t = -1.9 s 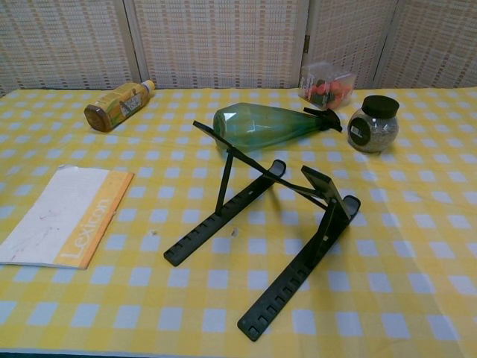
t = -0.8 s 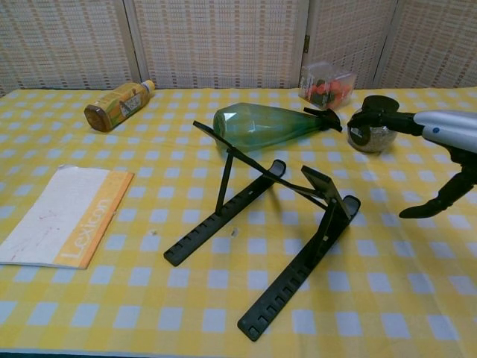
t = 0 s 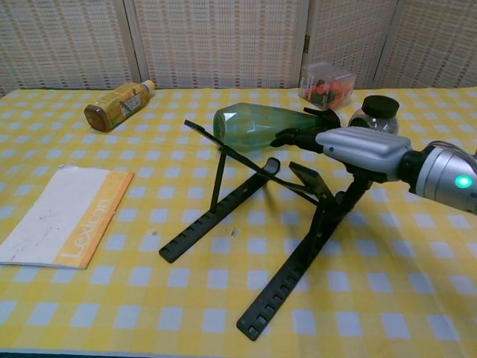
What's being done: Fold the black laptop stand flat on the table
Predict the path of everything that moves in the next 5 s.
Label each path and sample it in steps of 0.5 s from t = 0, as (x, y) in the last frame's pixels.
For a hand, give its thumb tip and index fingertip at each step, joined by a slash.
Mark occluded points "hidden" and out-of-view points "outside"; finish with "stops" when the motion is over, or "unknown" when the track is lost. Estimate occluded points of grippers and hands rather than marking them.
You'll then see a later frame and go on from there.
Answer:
black laptop stand: (266, 216) (249, 207) (244, 204) (246, 197) (247, 193) (257, 192) (270, 184) (275, 182) (272, 180) stops
right robot hand: (322, 216)/(271, 144) (308, 208)/(260, 133) (291, 203)/(247, 123) (274, 183)/(234, 105) (288, 155)/(241, 91) (312, 138)/(263, 74) (331, 122)/(291, 62) (346, 135)/(305, 76) (348, 130)/(305, 69) (351, 132)/(320, 66) (351, 159)/(330, 97)

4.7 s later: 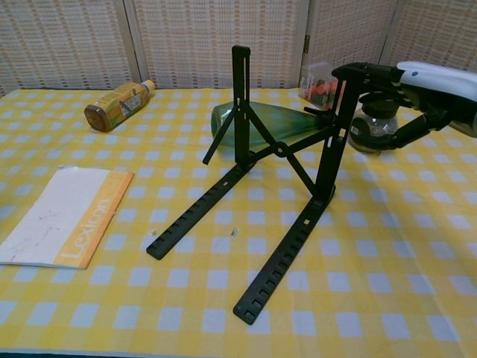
black laptop stand: (269, 178) (269, 178) (269, 178) (270, 178) (274, 175) (275, 172) (266, 178) (239, 198) (224, 226) (263, 227) (251, 218)
right robot hand: (356, 139)/(332, 72) (349, 172)/(328, 114) (332, 173)/(319, 125) (330, 171)/(317, 140) (334, 162)/(319, 147) (334, 155)/(317, 149) (321, 158)/(299, 151) (292, 170)/(264, 154) (283, 187)/(248, 173) (317, 186)/(279, 141) (298, 165)/(274, 121)

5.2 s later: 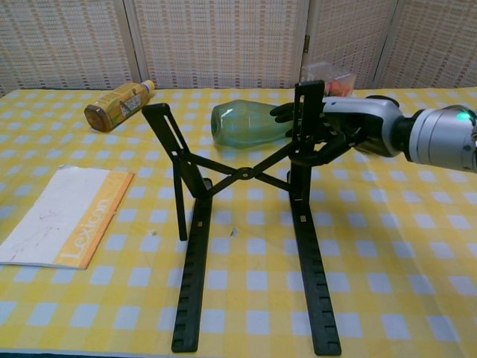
black laptop stand: (247, 214) (252, 205) (252, 205) (252, 205) (252, 205) (251, 204) (248, 203) (245, 202) stops
left robot hand: outside outside outside (68, 170)/(98, 89) (164, 174)/(185, 109) (196, 167)/(209, 109) (199, 168)/(209, 110) (196, 170)/(205, 116) (193, 171)/(197, 129) (192, 168)/(192, 135) (190, 165)/(191, 135)
right robot hand: (291, 157)/(271, 113) (290, 157)/(282, 116) (323, 145)/(303, 86) (367, 120)/(341, 50) (387, 124)/(359, 50) (390, 129)/(364, 55) (392, 135)/(366, 62) (392, 138)/(366, 65) (395, 138)/(368, 64) (395, 147)/(367, 73) (389, 163)/(359, 91)

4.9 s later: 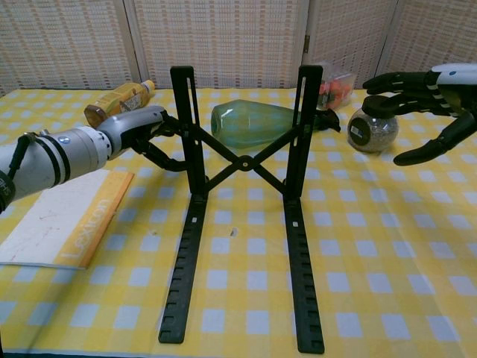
black laptop stand: (244, 201) (245, 200) (245, 200) (245, 200) (245, 199) (246, 199) (245, 200) (246, 202) (246, 222) (247, 257) (247, 257)
left robot hand: (191, 165)/(191, 136) (189, 164)/(192, 132) (177, 163)/(188, 134) (172, 163)/(186, 133) (168, 163)/(180, 133) (166, 164)/(177, 133) (164, 160)/(175, 129) (146, 157)/(159, 119) (118, 148)/(136, 102) (122, 161)/(147, 105) (158, 195)/(196, 129)
right robot hand: (395, 160)/(364, 86) (367, 172)/(339, 111) (323, 169)/(312, 133) (306, 168)/(306, 133) (300, 169)/(303, 133) (299, 168)/(301, 133) (300, 169)/(300, 132) (312, 156)/(291, 116) (359, 195)/(322, 148) (378, 198)/(326, 145) (353, 226)/(303, 179)

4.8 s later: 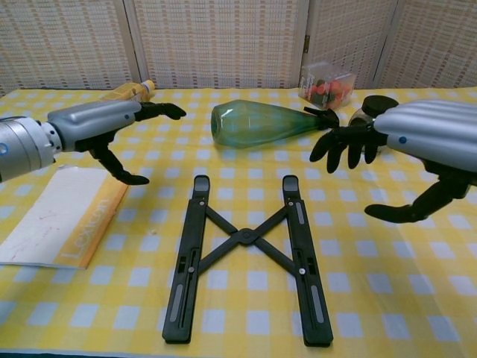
left robot hand: (148, 181)/(180, 118) (174, 216)/(219, 147) (177, 222)/(219, 154) (178, 226)/(218, 157) (180, 231)/(220, 161) (190, 237)/(231, 167) (205, 245)/(247, 172) (203, 237)/(243, 163) (179, 214)/(213, 140) (165, 207)/(197, 133) (159, 198)/(189, 124)
right robot hand: (366, 210)/(312, 159) (333, 251)/(291, 210) (338, 266)/(297, 227) (330, 273)/(292, 238) (320, 277)/(285, 246) (306, 277)/(271, 248) (284, 279)/(250, 248) (275, 289)/(221, 243) (281, 298)/(195, 241) (278, 290)/(199, 252) (268, 270)/(206, 240)

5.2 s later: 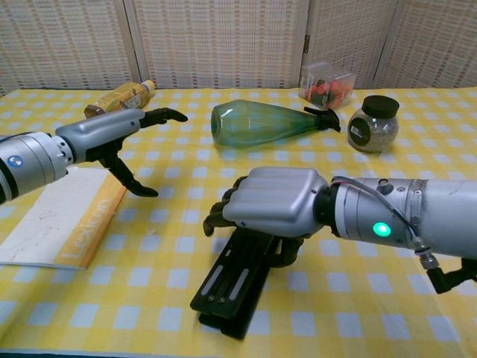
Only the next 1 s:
left robot hand: (157, 194)/(186, 119) (83, 155)/(103, 78) outside
right robot hand: (265, 260)/(208, 234) (378, 161)/(325, 91) outside

